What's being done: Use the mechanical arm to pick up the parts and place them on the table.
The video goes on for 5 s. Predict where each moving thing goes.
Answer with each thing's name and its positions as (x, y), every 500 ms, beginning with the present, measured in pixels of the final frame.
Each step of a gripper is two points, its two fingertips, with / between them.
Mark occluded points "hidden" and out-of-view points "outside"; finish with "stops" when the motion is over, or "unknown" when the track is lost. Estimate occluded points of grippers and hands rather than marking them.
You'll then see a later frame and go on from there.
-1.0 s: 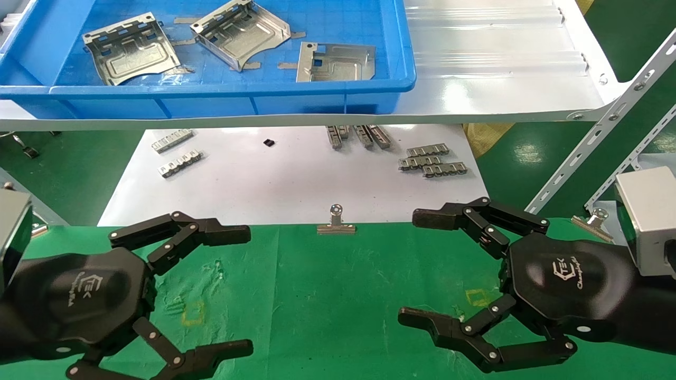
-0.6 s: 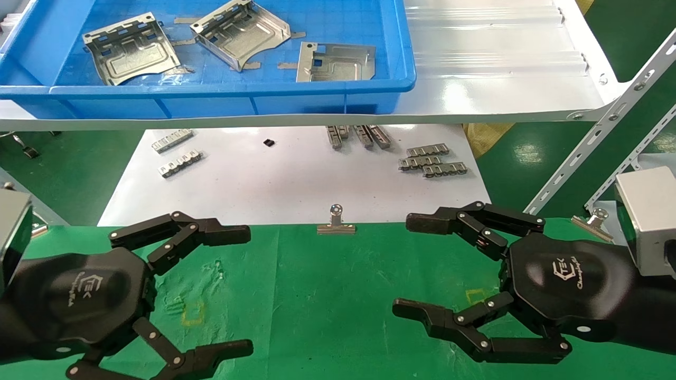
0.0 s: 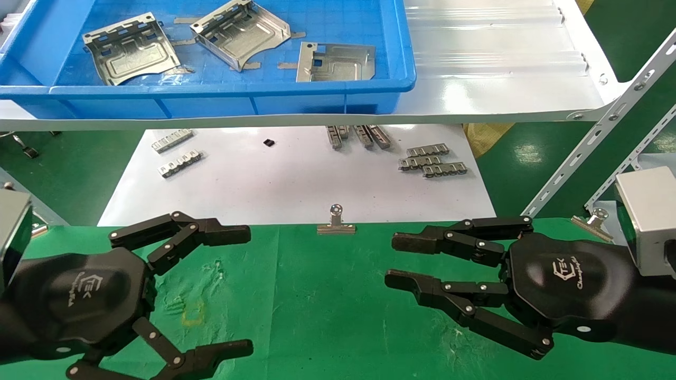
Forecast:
stamped silver metal bracket: (241, 34) (241, 34) (241, 34) (241, 34) (241, 34) (241, 34) (243, 35) (262, 14) (256, 96) (233, 249) (203, 320)
robot's left gripper: (249, 333)/(247, 239) (249, 333)/(247, 239) (255, 309)/(250, 218) (283, 87)/(257, 32) outside (250, 11)/outside (243, 12)/(224, 1) outside (280, 23)/(277, 15) (248, 223)/(248, 214) (212, 291)/(213, 283)
robot's right gripper: (392, 282)/(396, 237) (390, 264)/(391, 252) (390, 260)/(390, 255) (390, 260)/(390, 255) (390, 269)/(392, 247) (395, 292)/(400, 230) (404, 310)/(410, 218) (407, 315)/(413, 216) stops

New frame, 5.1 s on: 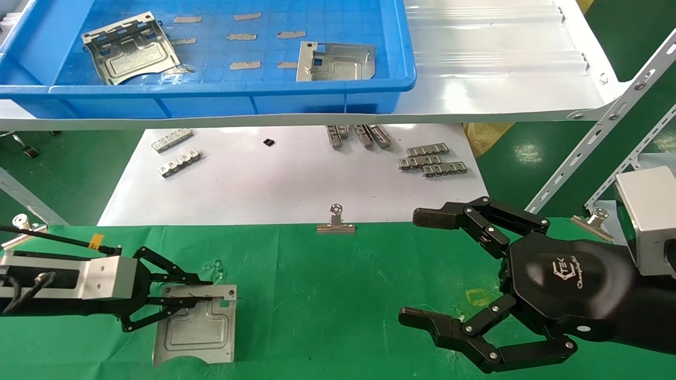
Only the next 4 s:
robot's left gripper: (206, 293)/(207, 285) (197, 289)/(198, 280) (202, 274)/(201, 253) (203, 280)/(200, 241) (220, 278)/(214, 227) (236, 276)/(228, 218) (246, 288)/(238, 219) (249, 329)/(246, 238) (249, 341)/(248, 243)

